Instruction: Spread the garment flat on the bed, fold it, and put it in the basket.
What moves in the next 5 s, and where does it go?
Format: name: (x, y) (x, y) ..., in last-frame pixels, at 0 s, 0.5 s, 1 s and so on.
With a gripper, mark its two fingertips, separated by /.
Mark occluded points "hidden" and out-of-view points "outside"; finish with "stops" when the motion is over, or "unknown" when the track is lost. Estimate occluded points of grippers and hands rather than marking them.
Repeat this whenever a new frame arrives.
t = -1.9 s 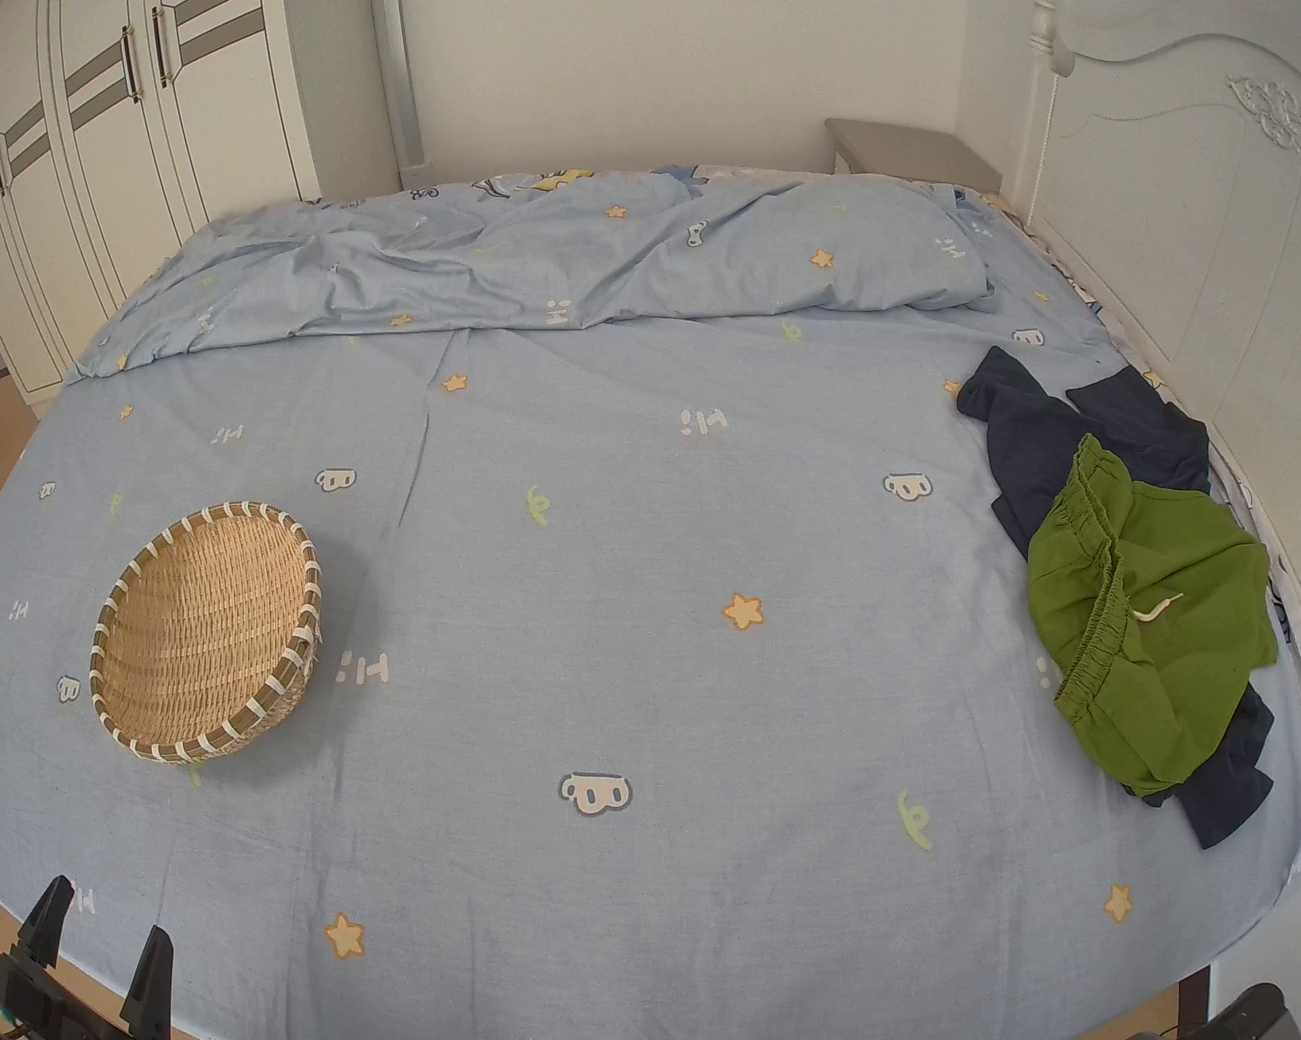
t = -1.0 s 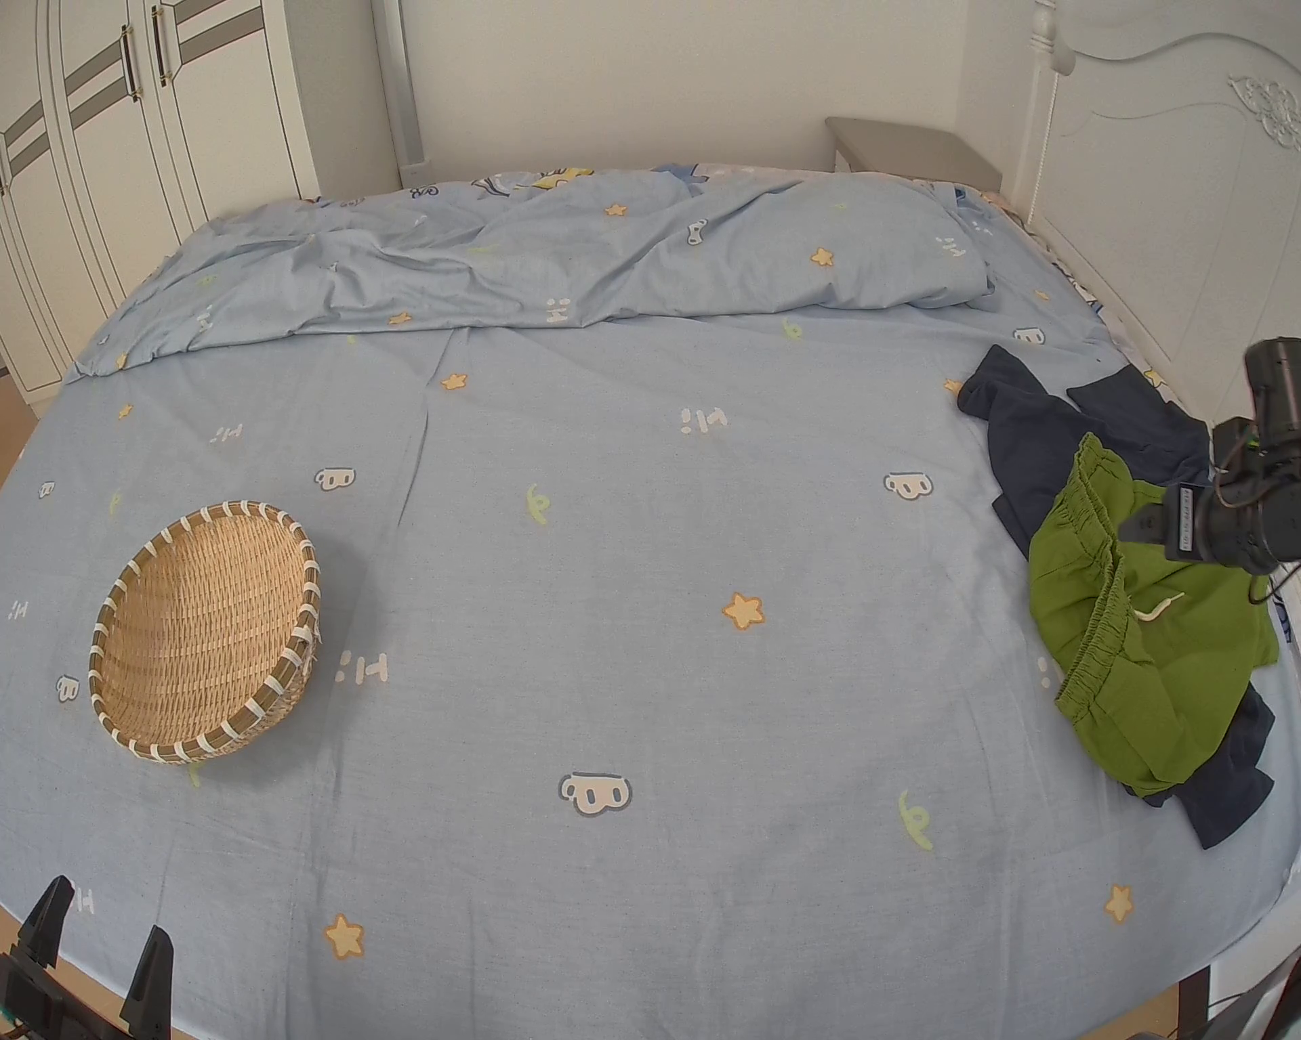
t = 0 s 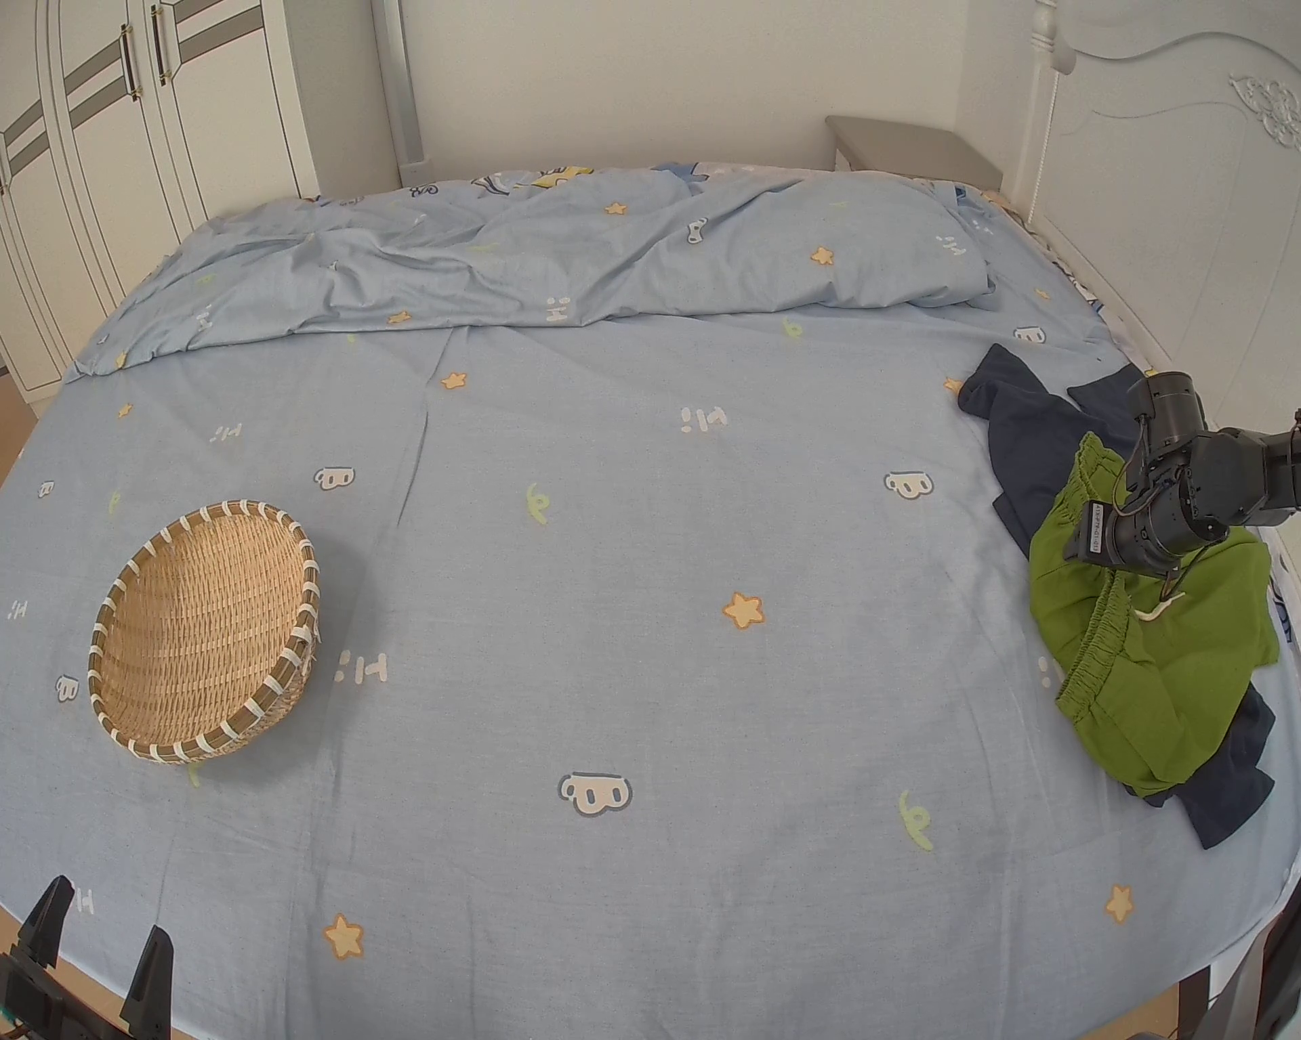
green drawstring shorts: (1144, 615) (1142, 607) (1065, 588) (892, 654) (801, 703) (781, 710) (764, 715) stops
robot's left gripper: (62, 873)/(153, 925) (62, 873)/(153, 925) (62, 873)/(153, 925) (62, 873)/(153, 925) (62, 873)/(153, 925) (62, 872)/(154, 925) (56, 867)/(145, 922) (68, 795)/(90, 873) (315, 793)/(381, 844) (457, 852)/(524, 910) (496, 872)/(558, 930)
robot's right gripper: (1063, 557)/(1115, 566) (1074, 555)/(1082, 557) (957, 458)/(967, 462) (601, 479)/(618, 485) (443, 625)/(583, 646) (558, 551)/(695, 589) (784, 581)/(880, 632) (919, 654)/(978, 697) (951, 670)/(1004, 707) (977, 669)/(1028, 705) (987, 671)/(1037, 707)

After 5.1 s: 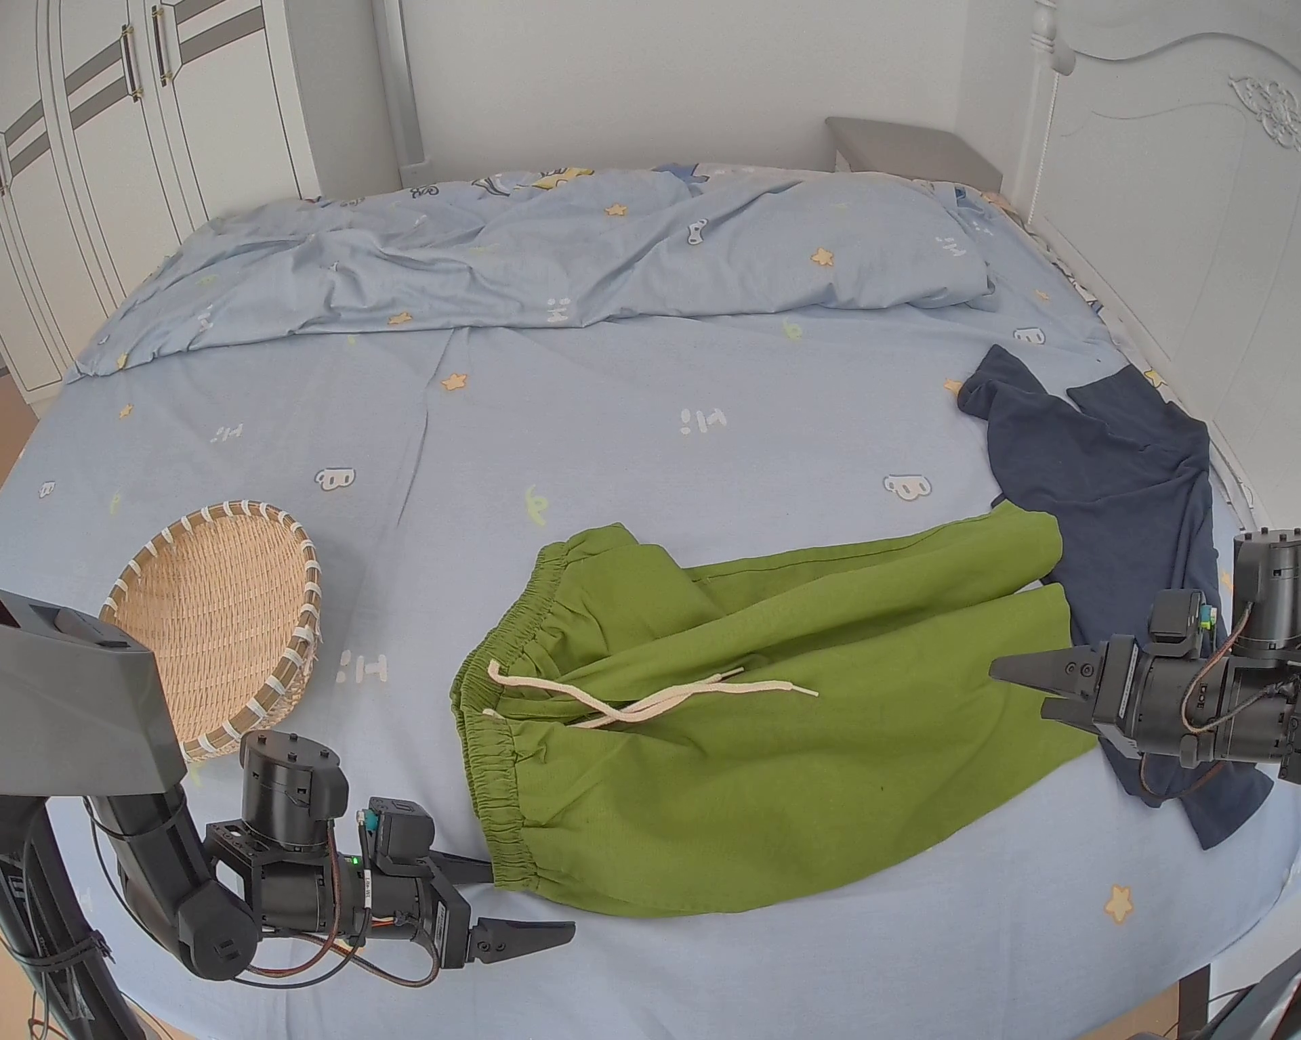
green drawstring shorts: (764, 715) (764, 715) (761, 715) (746, 731) (733, 741) (732, 741) (732, 741) (732, 741) (732, 741) (731, 740) (725, 762)
robot's left gripper: (496, 866)/(560, 922) (499, 853)/(543, 888) (502, 862)/(508, 866) (435, 923)/(439, 923) (388, 894)/(391, 893) (386, 892)/(389, 891) (386, 893)/(389, 891) (385, 893)/(389, 892) (386, 892)/(389, 891) (385, 891)/(388, 890) (376, 903)/(380, 901)
robot's right gripper: (986, 672)/(1036, 708) (978, 686)/(1030, 721) (979, 685)/(1031, 720) (1015, 699)/(1062, 726) (1027, 799)/(1072, 810) (1010, 827)/(1043, 848) (1009, 794)/(1029, 836) (1007, 799)/(1027, 842) (1017, 788)/(1036, 833) (1025, 812)/(1026, 816) (1030, 838)/(1032, 841)

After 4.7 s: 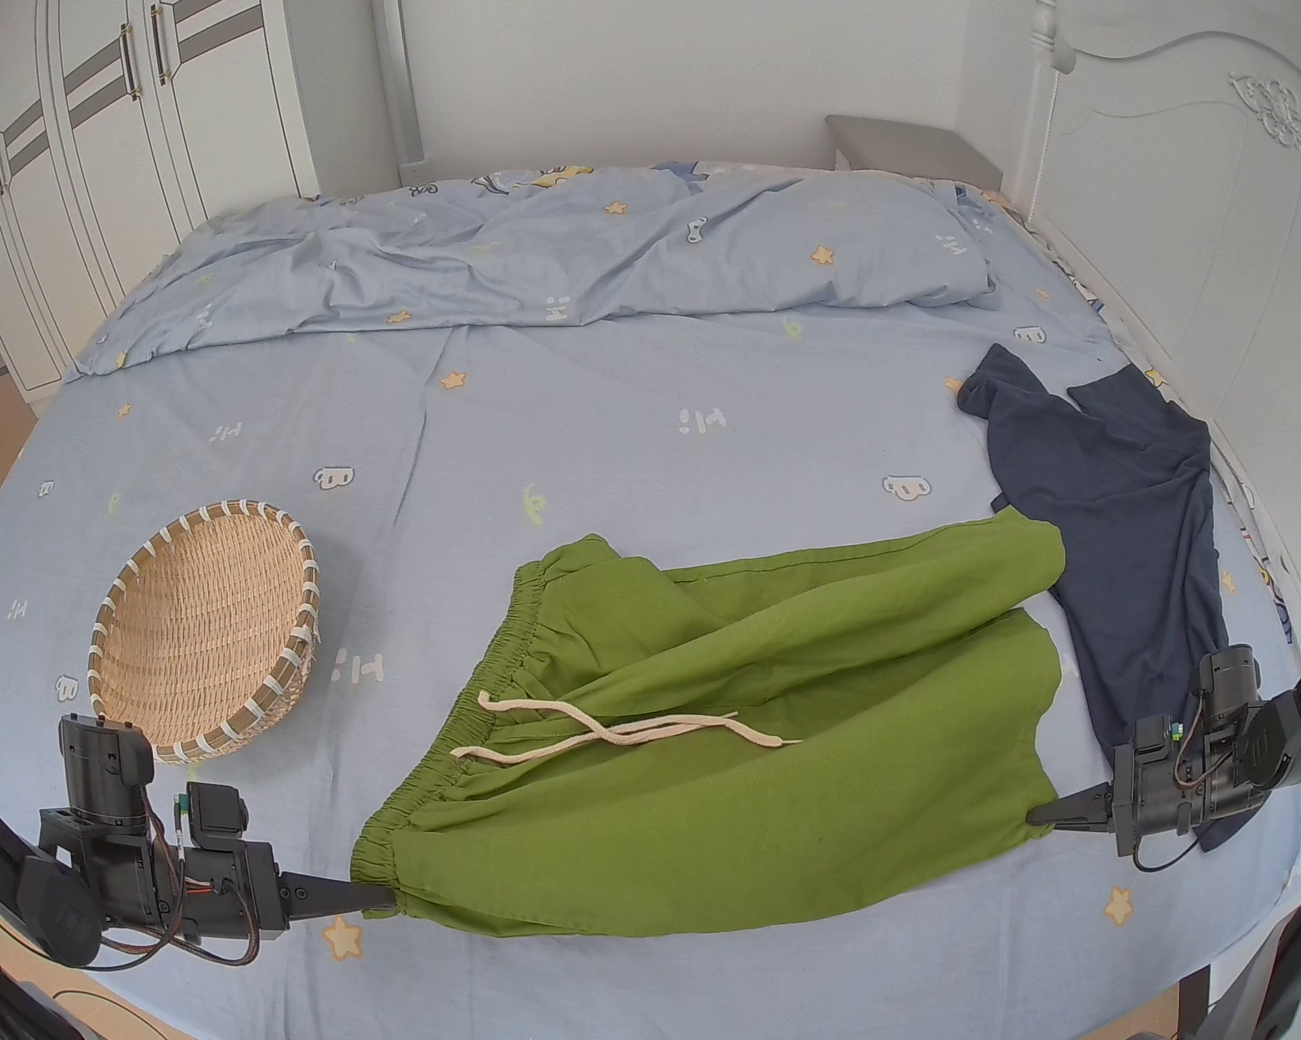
green drawstring shorts: (730, 739) (722, 777) (712, 804) (701, 823) stops
robot's left gripper: (379, 889)/(382, 887) (373, 945)/(376, 942) (343, 979)/(348, 978) (339, 1030)/(345, 1031) (340, 1036)/(347, 1037) (312, 1028)/(371, 1032) (289, 857)/(344, 836) (368, 632)/(426, 579) (417, 603)/(477, 555) (427, 647)/(487, 603) (455, 666)/(477, 651)
robot's right gripper: (1025, 817)/(1026, 820) (1039, 872)/(1040, 874) (1046, 944)/(1049, 945) (1034, 965)/(1038, 965) (1030, 971)/(1035, 971) (1010, 967)/(1058, 967) (1067, 805)/(1110, 805) (1103, 504)/(1142, 533) (1058, 496)/(1099, 528) (1052, 506)/(1093, 538) (1050, 507)/(1092, 539)

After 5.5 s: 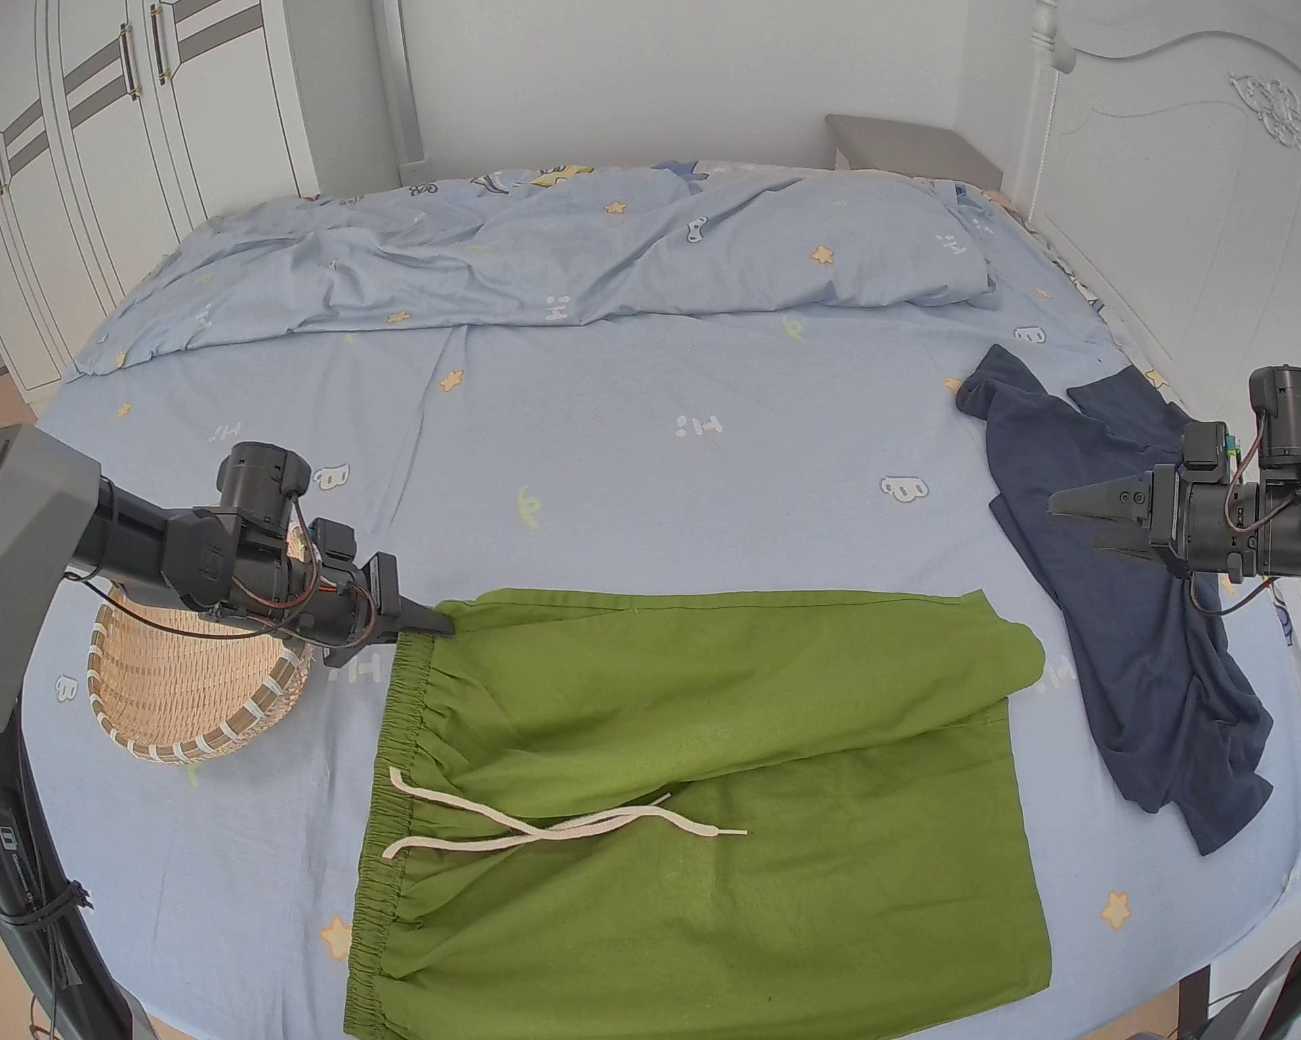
green drawstring shorts: (691, 819) (683, 808) (685, 809) (686, 810) (687, 810) (688, 802) (690, 773) (687, 749) (685, 741) stops
robot's left gripper: (435, 626)/(442, 621) (406, 601)/(413, 596) (420, 604)/(427, 599) (433, 609)/(440, 604) (431, 609)/(439, 603) (429, 607)/(436, 602) (418, 562)/(425, 557) (397, 531)/(404, 527) (395, 532)/(402, 528) (400, 538)/(407, 534) (402, 541)/(409, 537)
robot's right gripper: (1049, 508)/(1091, 540) (1029, 517)/(1073, 551) (969, 470)/(1015, 500) (907, 552)/(956, 574) (917, 590)/(931, 596) (934, 565)/(938, 567) (942, 478)/(945, 479) (917, 429)/(920, 430) (908, 428)/(912, 429) (929, 442)/(933, 442) (952, 436)/(956, 436)

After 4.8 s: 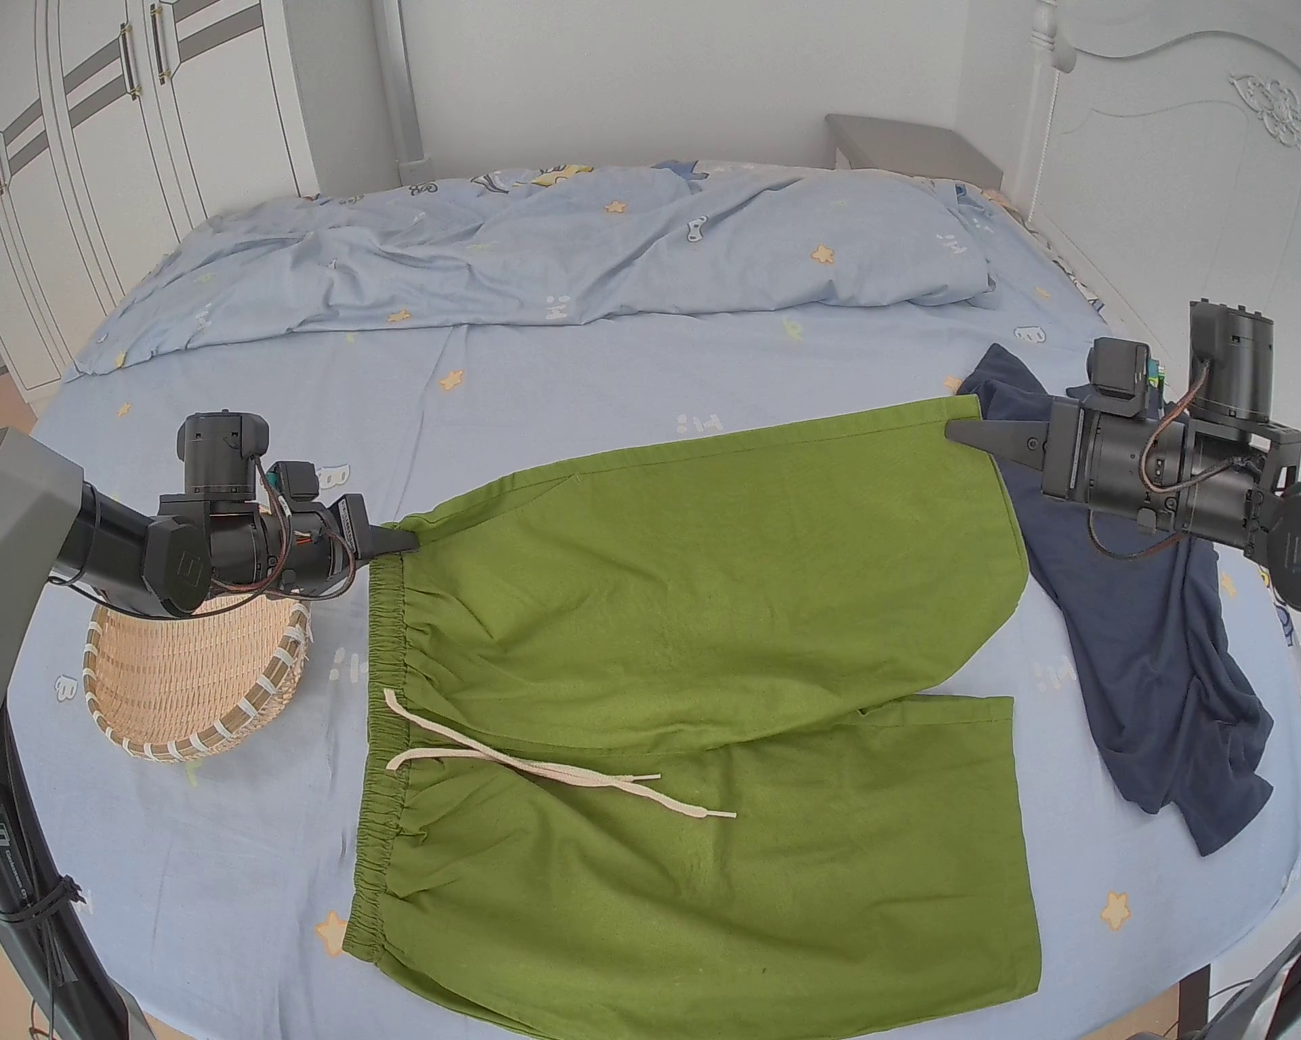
robot's left gripper: (401, 541)/(408, 537) (401, 541)/(408, 537) (400, 537)/(407, 533) (399, 528)/(406, 524) (397, 526)/(404, 522) (377, 538)/(437, 507) (355, 552)/(417, 512) (331, 804)/(390, 768) (328, 927)/(386, 917) (348, 910)/(407, 906) (375, 904)/(380, 904)
robot's right gripper: (942, 433)/(946, 433) (973, 448)/(976, 450) (969, 427)/(972, 428) (929, 426)/(932, 427) (910, 455)/(913, 456) (887, 452)/(936, 468) (940, 491)/(989, 518) (989, 716)/(1037, 738) (1007, 872)/(1053, 876) stops

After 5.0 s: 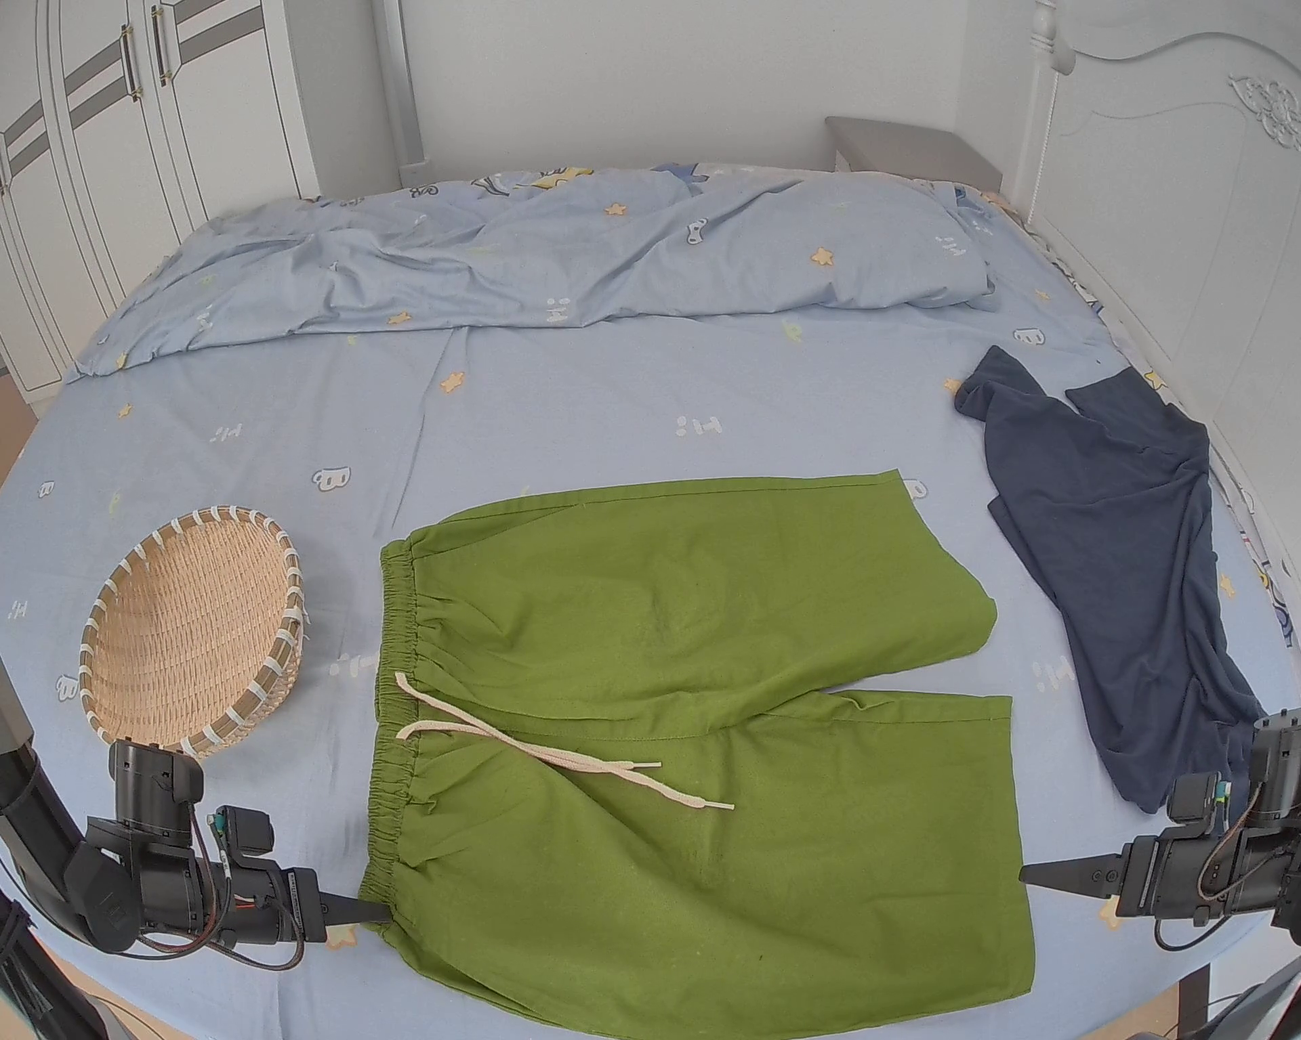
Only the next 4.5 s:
green drawstring shorts: (685, 754) (683, 756) (679, 756) (679, 756) (679, 756) (679, 751) (682, 711) (688, 631) (699, 591) (696, 570)
robot's left gripper: (375, 904)/(380, 904) (362, 926)/(368, 926) (347, 912)/(353, 911) (346, 911)/(352, 911) (346, 912)/(352, 911) (345, 908)/(350, 906) (340, 844)/(345, 840) (313, 629)/(318, 621) (322, 559)/(328, 550) (340, 526)/(345, 518)
robot's right gripper: (1016, 876)/(1059, 878) (988, 934)/(1037, 931) (957, 987)/(1010, 978) (943, 1013)/(998, 998) (972, 1005)/(977, 1004) (979, 989)/(985, 988) (1021, 799)/(1026, 800) (1039, 532)/(1044, 538) (998, 421)/(1004, 427) (983, 413)/(989, 419)

